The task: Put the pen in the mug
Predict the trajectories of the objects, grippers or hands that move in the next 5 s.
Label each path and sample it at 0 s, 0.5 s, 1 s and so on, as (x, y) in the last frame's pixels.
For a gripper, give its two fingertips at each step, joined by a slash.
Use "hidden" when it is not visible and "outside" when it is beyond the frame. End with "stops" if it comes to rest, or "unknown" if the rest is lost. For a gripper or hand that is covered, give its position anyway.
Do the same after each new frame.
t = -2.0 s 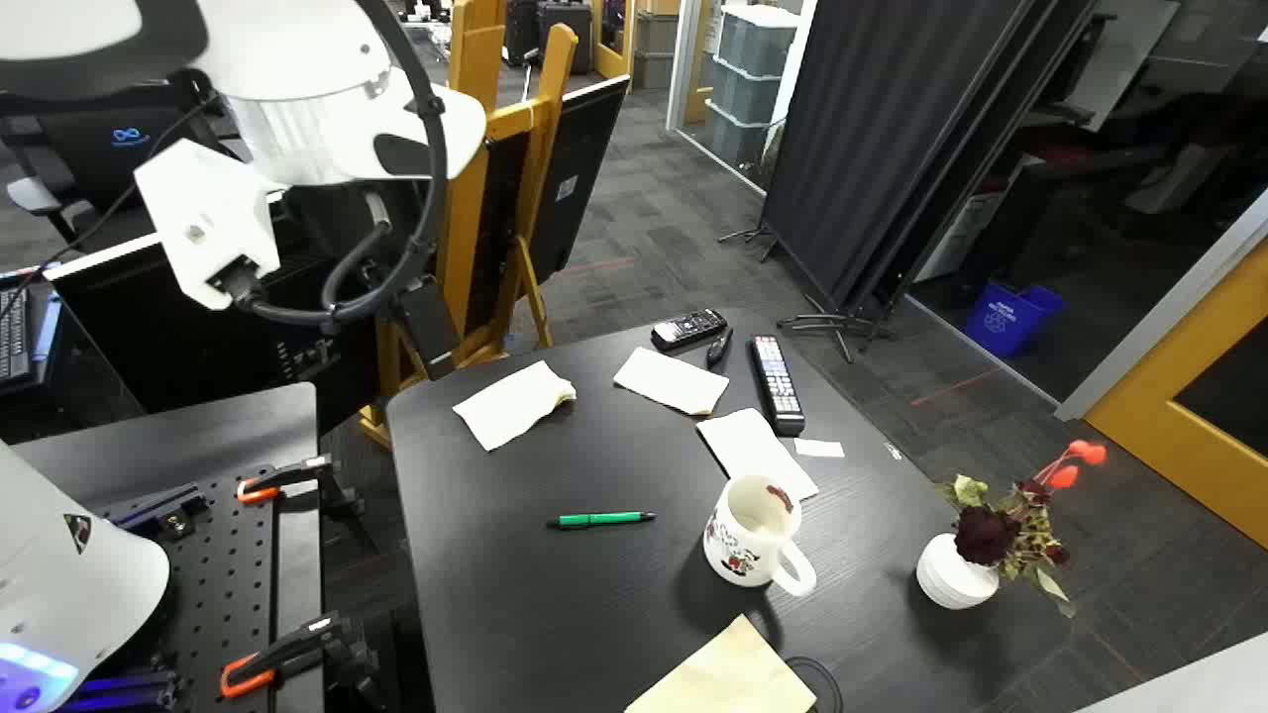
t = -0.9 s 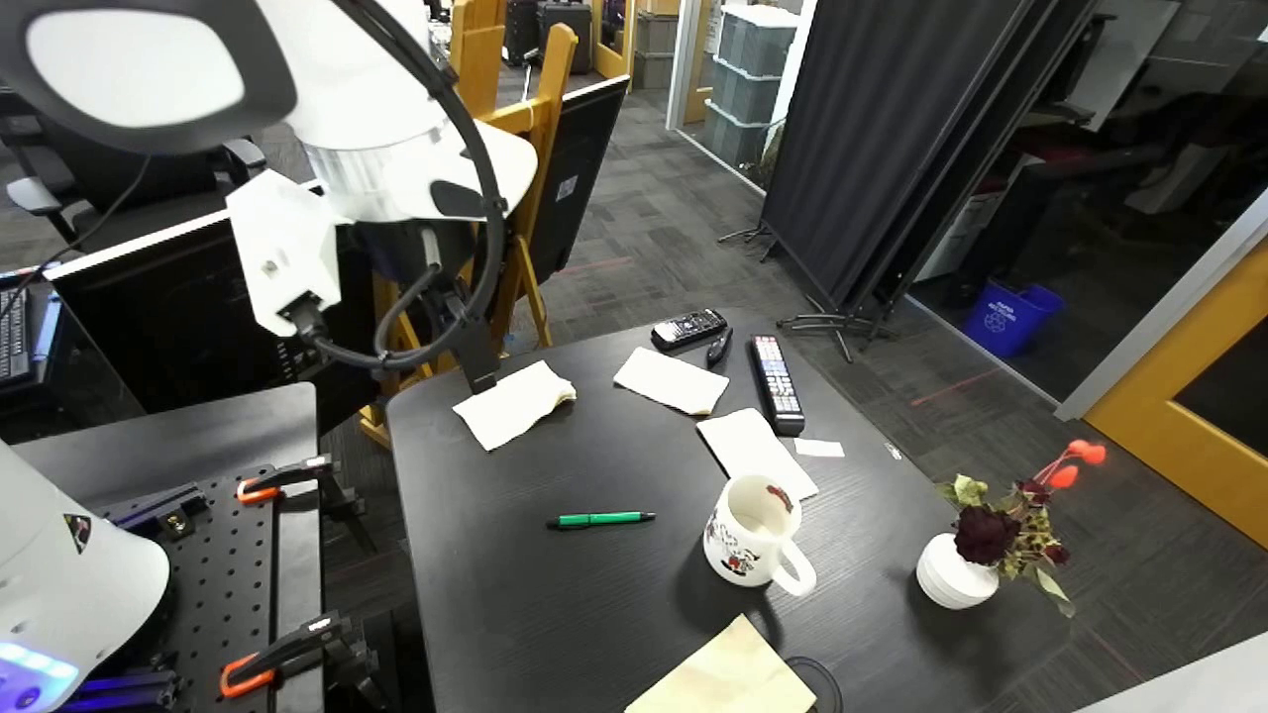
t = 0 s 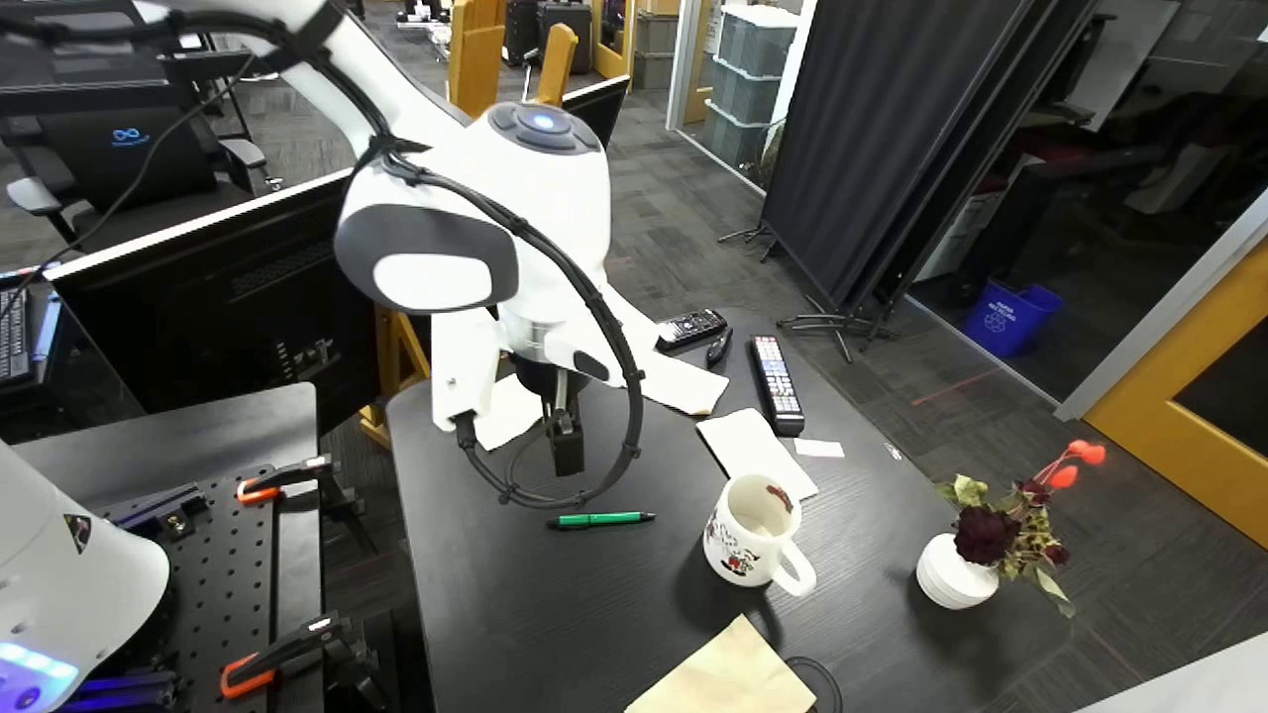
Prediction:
green pen: (600, 519) (600, 519) (600, 519) (600, 519) (600, 519) (600, 517) (604, 509) (622, 487) (656, 449) (680, 425) (718, 436)
gripper: (567, 469)/(553, 406) (604, 496)/(597, 434) (613, 516)/(612, 456) (608, 530)/(611, 471) (607, 536)/(610, 477) (605, 535)/(608, 495) (612, 517)/(612, 510) (635, 487)/(635, 480) (694, 429)/(693, 421) (692, 431)/(692, 423) (730, 446)/(732, 439)

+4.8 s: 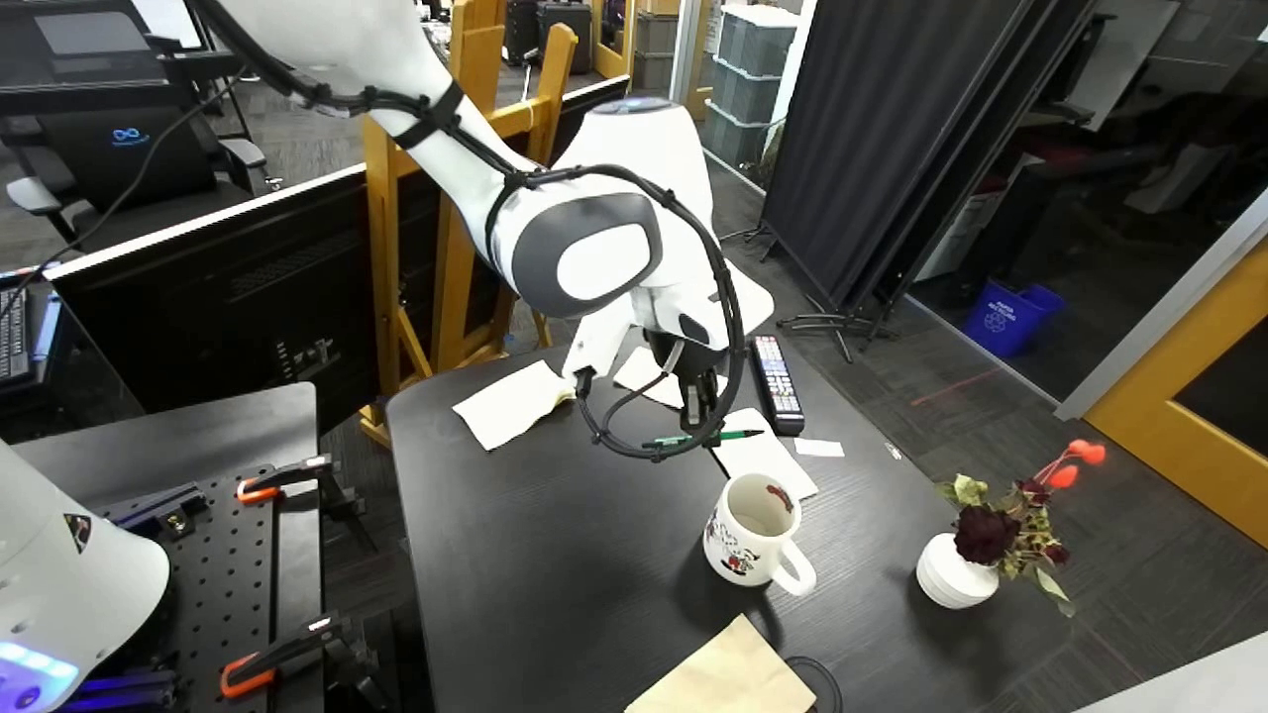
green pen: (703, 438) (740, 434) (756, 459) (777, 482) (811, 491) (826, 489) (822, 489) (807, 497) (786, 507) (768, 519) (759, 527)
gripper: (714, 442)/(714, 435) (749, 438)/(752, 431) (759, 454)/(764, 448) (780, 488)/(787, 483) (815, 495)/(822, 490) (836, 488)/(842, 483) (824, 492)/(831, 487) (815, 494)/(821, 489) (801, 491)/(806, 486) (785, 482)/(806, 461) (770, 465)/(808, 428)

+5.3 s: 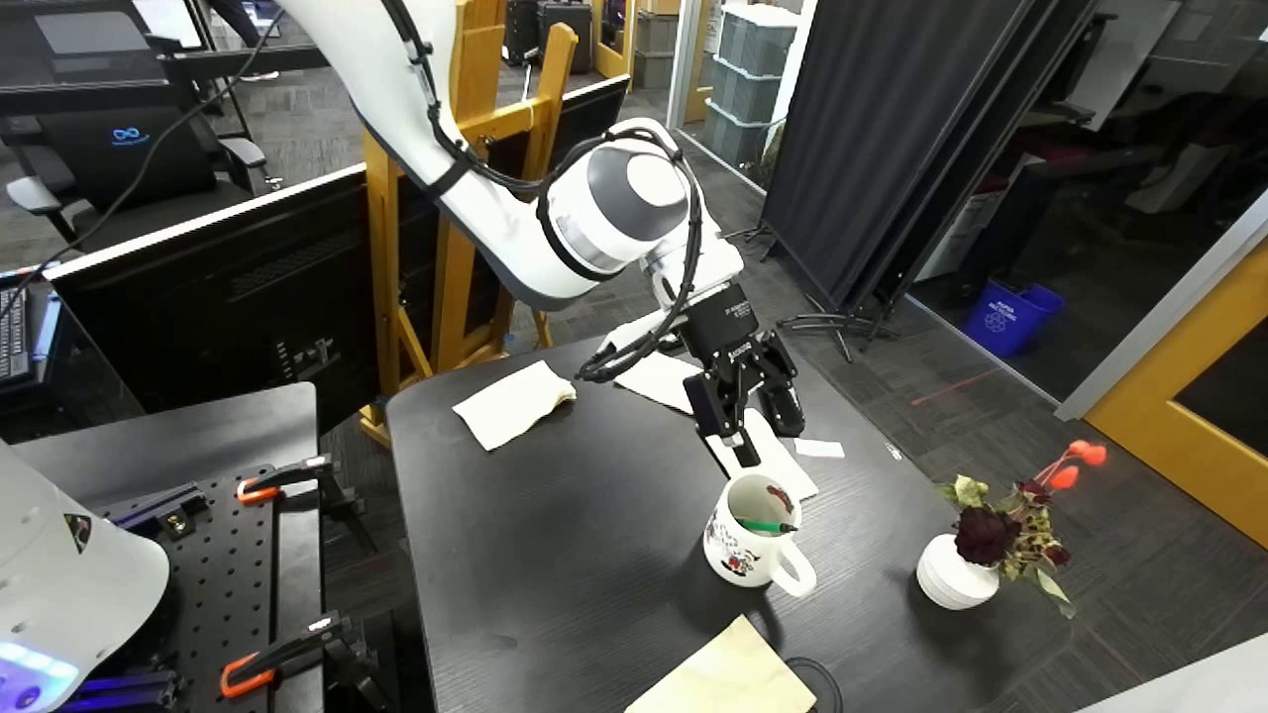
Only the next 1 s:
gripper: (757, 461)/(794, 423) (724, 448)/(755, 404) (688, 439)/(718, 390)

